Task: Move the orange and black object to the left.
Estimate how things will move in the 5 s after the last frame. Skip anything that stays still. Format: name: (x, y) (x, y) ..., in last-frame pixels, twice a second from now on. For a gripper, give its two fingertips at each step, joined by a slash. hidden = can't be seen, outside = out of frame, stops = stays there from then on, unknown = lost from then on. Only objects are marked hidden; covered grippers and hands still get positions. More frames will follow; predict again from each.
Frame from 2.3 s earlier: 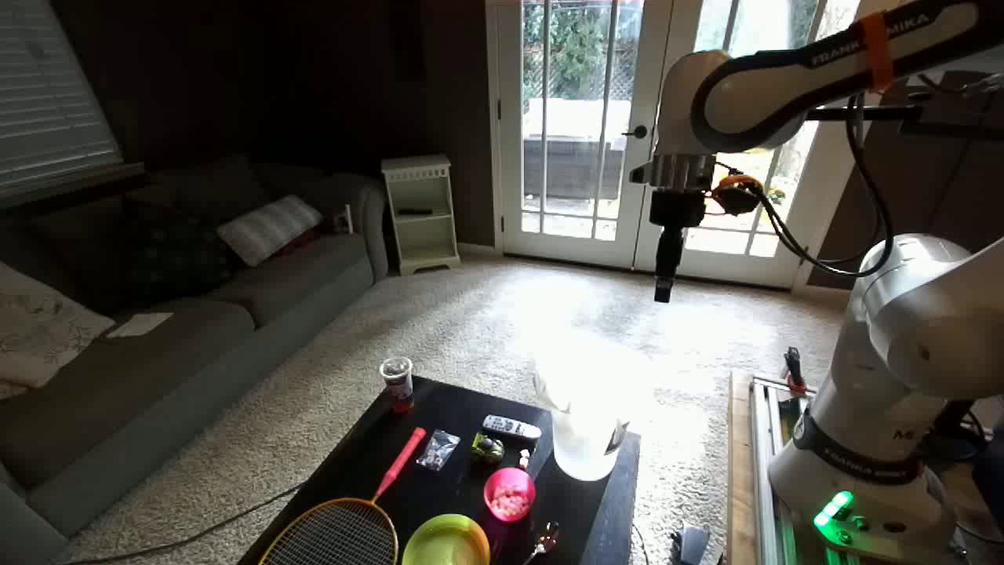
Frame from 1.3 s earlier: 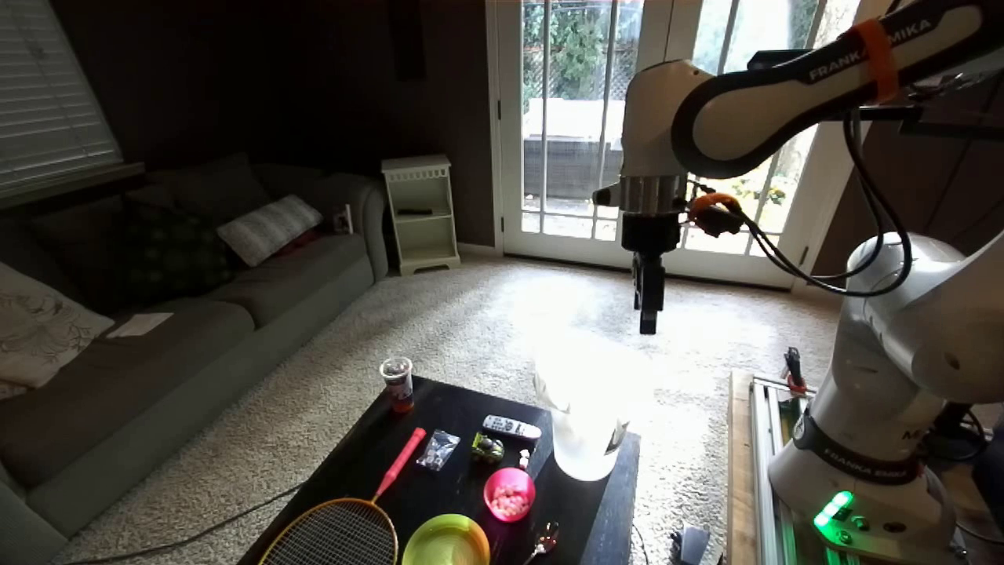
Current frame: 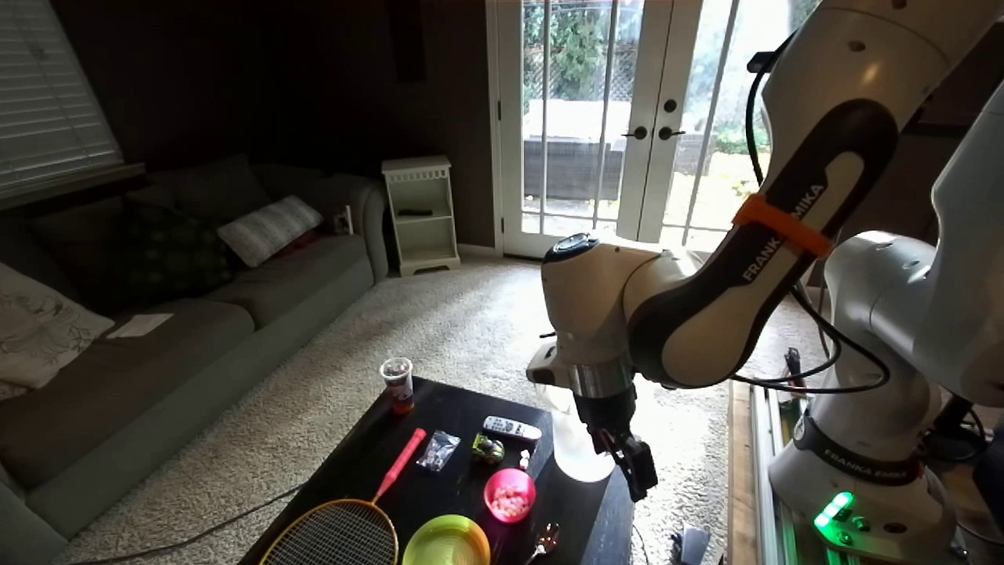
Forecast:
gripper: (601, 449)/(635, 492) (599, 513)/(643, 563) outside outside outside outside outside outside outside stops

